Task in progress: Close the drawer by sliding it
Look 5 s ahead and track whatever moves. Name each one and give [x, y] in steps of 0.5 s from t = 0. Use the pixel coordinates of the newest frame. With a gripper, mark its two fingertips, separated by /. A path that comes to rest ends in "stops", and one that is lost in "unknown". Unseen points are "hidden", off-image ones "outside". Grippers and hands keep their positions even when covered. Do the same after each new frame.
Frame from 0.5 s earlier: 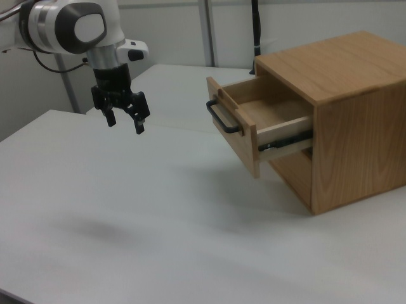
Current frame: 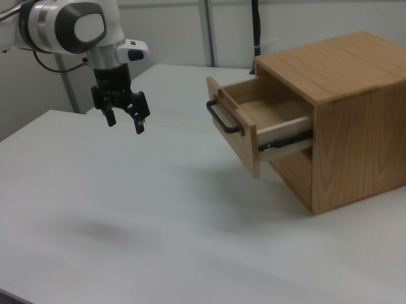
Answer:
wooden drawer with black handle: [268, 119] [268, 119] [268, 119] [268, 119] [268, 119] [274, 117] [288, 113] [302, 108] [315, 103] stops
gripper: [142, 132]/[116, 126] [137, 134]/[122, 131] [130, 134]/[129, 134] [148, 135]/[147, 134] [187, 133]/[187, 132] [216, 124]/[215, 124] [244, 114]/[244, 113] [265, 108]/[265, 108] [261, 107]/[261, 107] [198, 116]/[198, 116] [135, 119]/[135, 119]

